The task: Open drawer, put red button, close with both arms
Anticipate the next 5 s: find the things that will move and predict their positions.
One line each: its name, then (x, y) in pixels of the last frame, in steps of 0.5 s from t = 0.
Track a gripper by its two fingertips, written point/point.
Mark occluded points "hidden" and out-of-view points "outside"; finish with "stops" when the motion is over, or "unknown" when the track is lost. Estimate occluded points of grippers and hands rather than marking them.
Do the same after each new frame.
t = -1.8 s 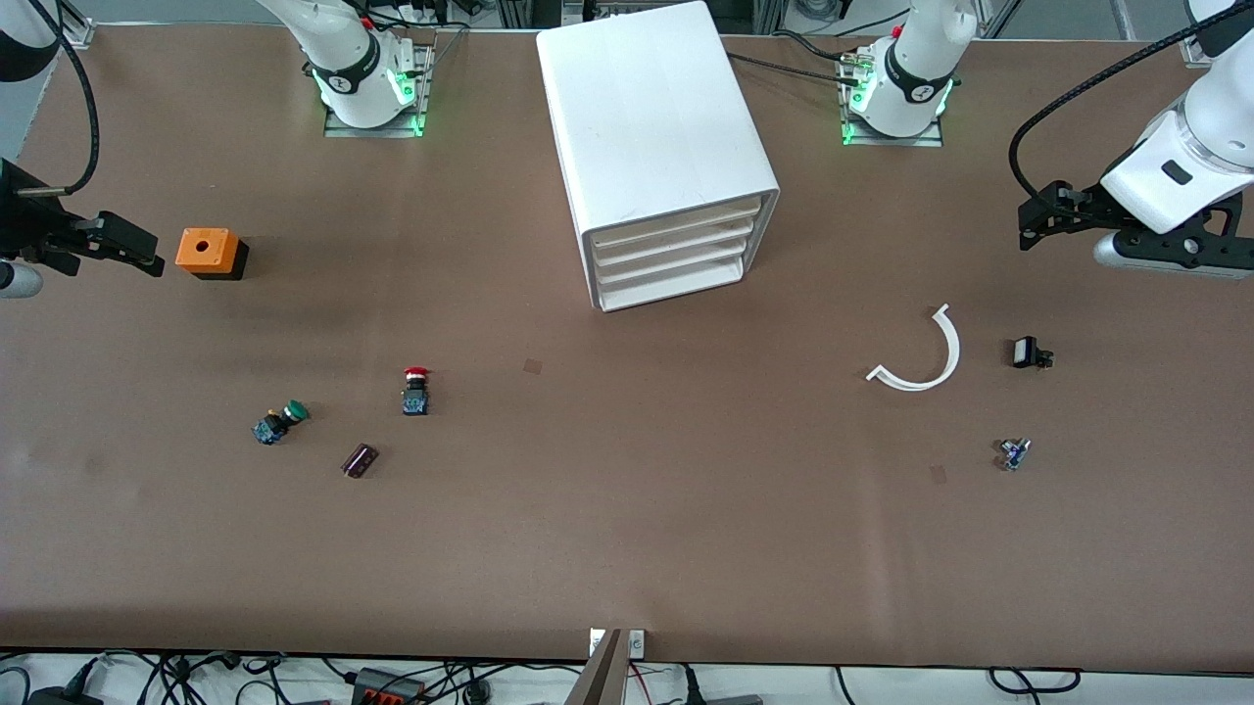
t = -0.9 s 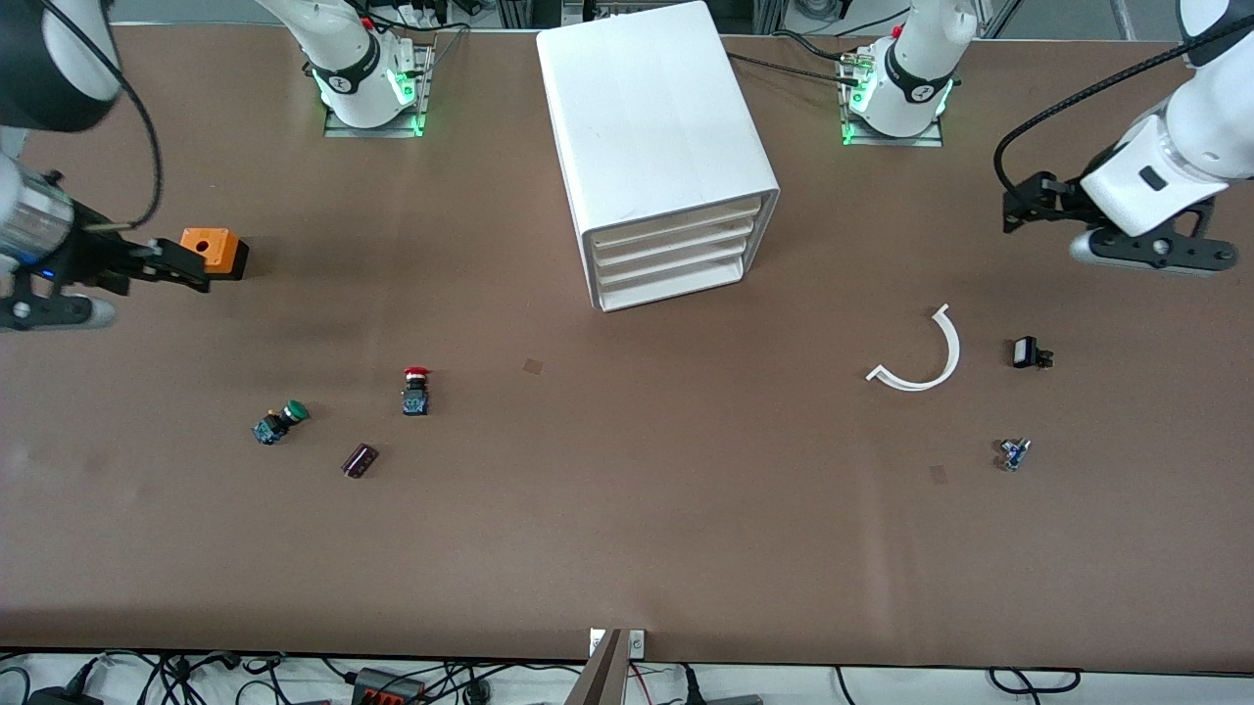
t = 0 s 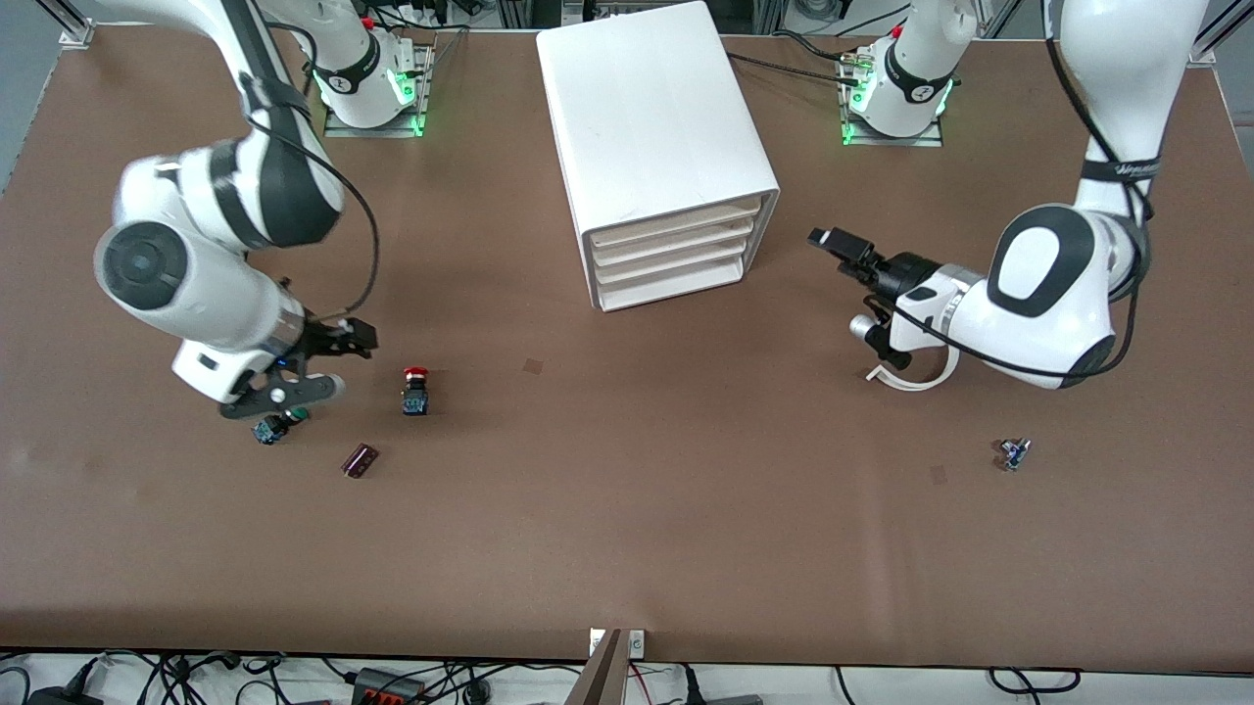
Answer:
white cabinet drawer: (654, 141) (654, 141) (654, 141) (654, 141) (662, 173) (676, 225) (684, 251) stops
robot's left gripper: (809, 237)/(836, 265) (724, 250)/(739, 280) (722, 231)/(734, 261) (704, 229)/(710, 245) (702, 240)/(704, 244) (721, 312)/(724, 320) (801, 320)/(817, 353) (913, 336)/(958, 369) (960, 364)/(1024, 378) (963, 385)/(1027, 393) (959, 380)/(1021, 387)
robot's right gripper: (300, 368)/(364, 354) (362, 403)/(417, 391) (375, 401)/(427, 391) (387, 396)/(431, 388) (401, 395)/(422, 391) (401, 418)/(426, 411) (507, 378)/(533, 367) (602, 326)/(627, 313) (644, 310)/(667, 297) (663, 293)/(685, 281) (652, 297)/(692, 276)

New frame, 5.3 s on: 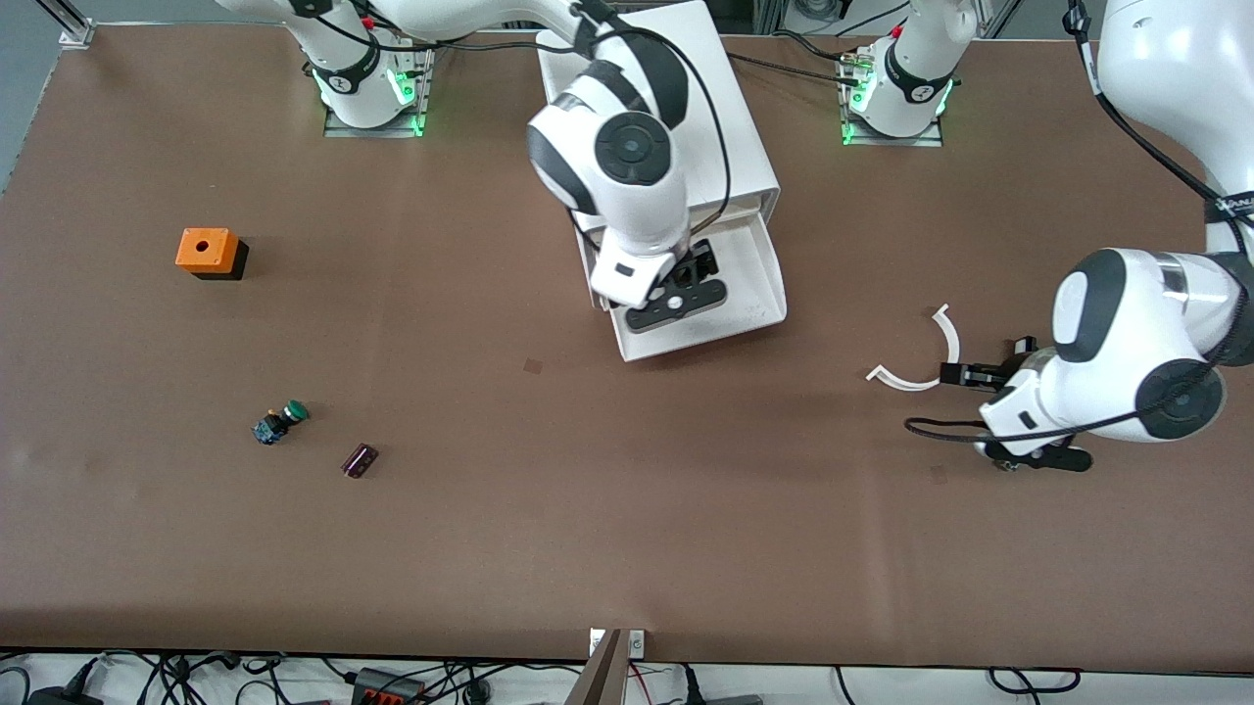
red push button: hidden (680, 284) (679, 282) (670, 257) hidden hidden hidden hidden hidden hidden hidden
white cabinet drawer: (684, 251) (684, 251) (683, 248) (674, 222) (656, 149) stops
robot's left gripper: (946, 374)/(1008, 382) (817, 373)/(874, 371) (704, 364)/(756, 355) (669, 326)/(721, 317) (650, 270)/(702, 264) (651, 264)/(703, 258) (666, 292)/(720, 284) (802, 353)/(867, 351) (971, 311)/(1047, 323) (1033, 261)/(1112, 272) (1040, 252)/(1118, 262)
robot's right gripper: (633, 307)/(691, 287) (431, 374)/(500, 367) (292, 390)/(362, 389) (188, 394)/(259, 399) (111, 360)/(186, 366) (59, 296)/(139, 299) (55, 276)/(133, 279) (73, 254)/(150, 257) stops

